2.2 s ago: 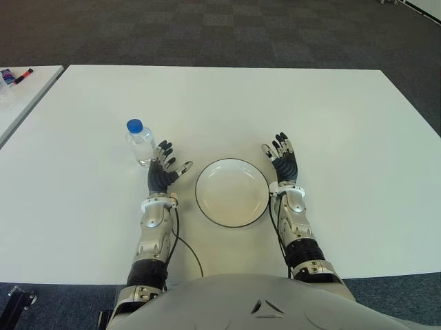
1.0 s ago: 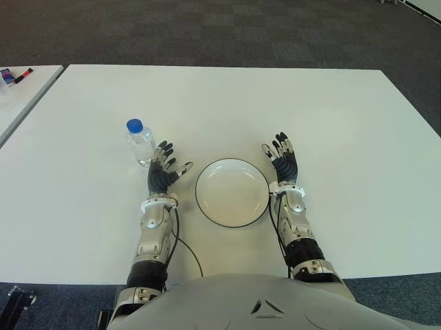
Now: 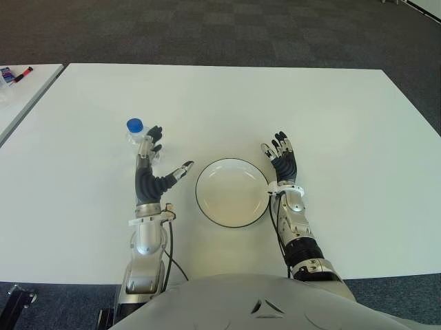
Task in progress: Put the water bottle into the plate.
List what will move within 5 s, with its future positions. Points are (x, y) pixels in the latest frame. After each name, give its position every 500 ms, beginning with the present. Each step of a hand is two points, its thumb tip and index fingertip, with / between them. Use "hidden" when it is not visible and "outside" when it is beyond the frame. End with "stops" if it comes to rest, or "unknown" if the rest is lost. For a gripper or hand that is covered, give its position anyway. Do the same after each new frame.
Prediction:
left robot hand: (193, 162)/(156, 127) (196, 163)/(149, 116) (197, 165)/(145, 114) (166, 185)/(97, 137) (145, 187)/(69, 144) (146, 169)/(75, 128) (147, 150)/(81, 113) (149, 145)/(90, 108) (151, 148)/(99, 109) (154, 148)/(103, 109) (155, 148)/(105, 109)

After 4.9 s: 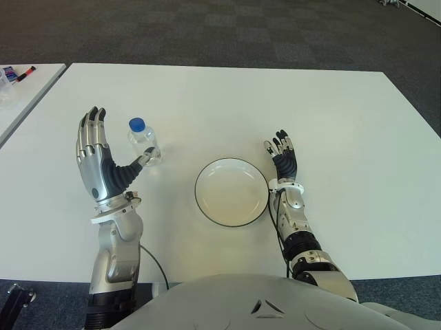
left robot hand: (154, 148)/(103, 109) (161, 148)/(113, 111) (164, 143)/(120, 108) (168, 139)/(126, 104) (170, 137)/(129, 104) (170, 138)/(130, 104) (170, 138)/(130, 105) (168, 136)/(129, 102) (163, 134)/(125, 101) stops

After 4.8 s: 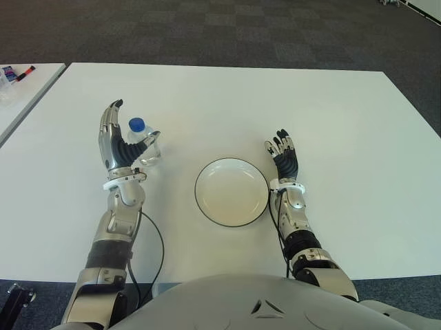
clear water bottle with blue cap: (143, 143) (143, 143) (145, 143) (145, 142) (145, 142) (145, 142) (146, 142) (149, 140) (153, 138) stops
left robot hand: (160, 132)/(122, 100) (161, 133)/(126, 102) (163, 135)/(132, 106) (165, 136)/(135, 108) (165, 136)/(136, 109) (165, 137)/(136, 110) (166, 137)/(137, 111) (168, 137)/(139, 113) (172, 136)/(142, 116) stops

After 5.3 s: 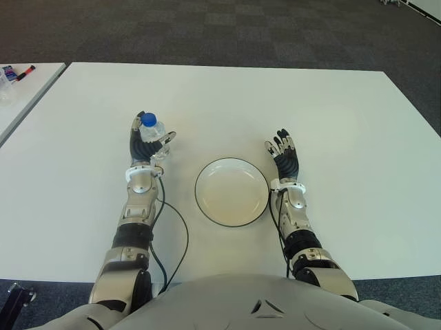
clear water bottle with blue cap: (155, 138) (156, 138) (156, 138) (156, 136) (155, 134) (154, 132) (154, 132) (154, 132) (154, 132) (152, 131) (148, 129)
left robot hand: (175, 133)/(144, 112) (176, 133)/(144, 110) (176, 133)/(145, 111) (174, 143)/(143, 124) (172, 142)/(140, 125) (171, 140)/(139, 124) (171, 140)/(139, 124) (171, 140)/(139, 124) (170, 140)/(139, 124) (168, 137)/(141, 125) (159, 135)/(142, 124)

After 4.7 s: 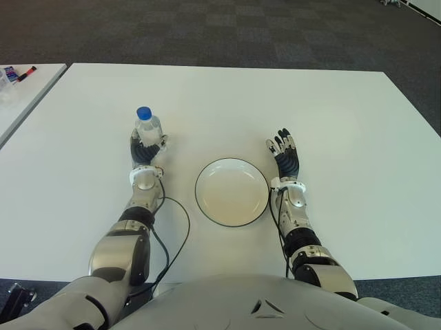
clear water bottle with blue cap: (151, 131) (145, 129) (146, 129) (148, 129) (156, 131) (159, 133) (161, 135) (172, 133) (178, 137) (194, 141) (206, 145)
left robot hand: (166, 135)/(142, 125) (155, 134)/(143, 124) (157, 134)/(144, 124) (158, 135)/(146, 124) (167, 136)/(153, 126) (169, 138)/(156, 129) (172, 142)/(158, 131) (184, 139)/(170, 124) (191, 143)/(176, 129) (208, 150)/(192, 133) (220, 157)/(205, 139)

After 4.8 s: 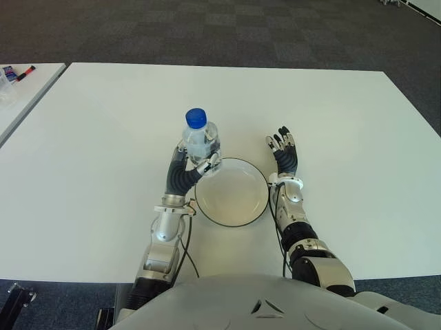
clear water bottle with blue cap: (203, 143) (211, 149) (219, 155) (227, 161) stops
left robot hand: (218, 155)/(202, 136) (223, 161)/(209, 143) (228, 168)/(217, 149) (234, 174)/(225, 155) (234, 173)/(226, 155) (235, 173)/(226, 154) (234, 173)/(225, 154) (235, 173)/(224, 154) (236, 174)/(223, 153) stops

